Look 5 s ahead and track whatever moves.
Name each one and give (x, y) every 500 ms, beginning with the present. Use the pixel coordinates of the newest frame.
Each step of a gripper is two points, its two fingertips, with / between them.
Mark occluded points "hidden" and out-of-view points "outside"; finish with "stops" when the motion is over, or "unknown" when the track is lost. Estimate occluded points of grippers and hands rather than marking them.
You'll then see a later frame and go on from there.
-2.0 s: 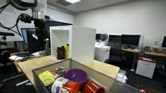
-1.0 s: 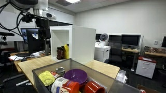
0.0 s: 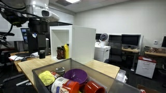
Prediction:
blue rectangular meat can with gold lid: (47, 83) (47, 83) (47, 83) (47, 83) (47, 83) (47, 83) (47, 83) (46, 81) (44, 78) (45, 76) (48, 78)
gripper: (42, 59)/(41, 55) (38, 66)/(37, 60) (42, 73)/(40, 66) (44, 73)/(41, 67) (49, 78)/(44, 70) (47, 82)/(42, 73) (44, 87)/(38, 77) (43, 85)/(39, 74) (41, 80)/(37, 70) (47, 77)/(41, 68) (56, 73)/(49, 67)

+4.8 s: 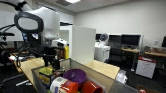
blue rectangular meat can with gold lid: (47, 77) (49, 80) (51, 82) (51, 82) (51, 82) (51, 82) (51, 81) (51, 80) (53, 80) (53, 79) (52, 81)
red and white canister: (64, 87) (65, 88) (66, 88) (66, 89) (67, 89) stops
gripper: (53, 74)/(47, 67) (58, 73)/(50, 68) (62, 72)/(56, 68) (54, 80)/(52, 73) (46, 87)/(46, 77) (45, 90)/(44, 78) (44, 90)/(42, 79) (44, 88)/(42, 81) (46, 85)/(43, 79) (50, 77)/(46, 73) (48, 77)/(46, 73)

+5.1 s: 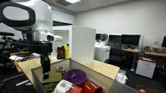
gripper: (46, 79)/(45, 74) (43, 81)/(45, 73) (42, 85)/(45, 76) (46, 86)/(48, 79) (46, 86)/(48, 79) (46, 78)/(47, 73) (49, 65)/(49, 62) (47, 65)/(48, 60) (42, 73)/(46, 65) (41, 80)/(45, 71) (47, 86)/(49, 75)

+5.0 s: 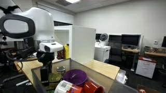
blue rectangular meat can with gold lid: (51, 82) (51, 82) (52, 82) (52, 76) (51, 71) (50, 64) (49, 58) (48, 54) (45, 54) (42, 56) (41, 57)
gripper: (47, 86)/(49, 75) (47, 88)/(50, 78) (48, 88)/(50, 81) (50, 80)/(51, 75) (49, 74)/(50, 69) (50, 67)/(50, 63) (49, 60)/(47, 58) (50, 54)/(46, 53) (48, 55)/(42, 54) (44, 57)/(37, 56) (45, 57)/(38, 57)

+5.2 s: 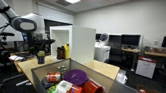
blue rectangular meat can with gold lid: (41, 57) (41, 61) (43, 63) (46, 64) stops
gripper: (45, 57)/(38, 58) (44, 61)/(38, 63) (48, 62)/(42, 64) (51, 62)/(43, 65) (53, 59)/(43, 62) (51, 58)/(41, 59) (47, 58)/(39, 58) (45, 62)/(41, 60) (40, 62)/(41, 58) (37, 58)/(41, 54) (36, 60)/(39, 57)

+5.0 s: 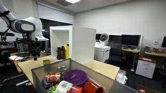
gripper: (36, 60)/(39, 57) (40, 62)/(41, 59) (45, 62)/(44, 59) (45, 63)/(44, 59) (45, 63)/(44, 60) (45, 63)/(44, 59) (47, 63)/(46, 59) (48, 64)/(47, 60) (48, 64)/(47, 60) (49, 62)/(47, 59) (50, 61)/(46, 58)

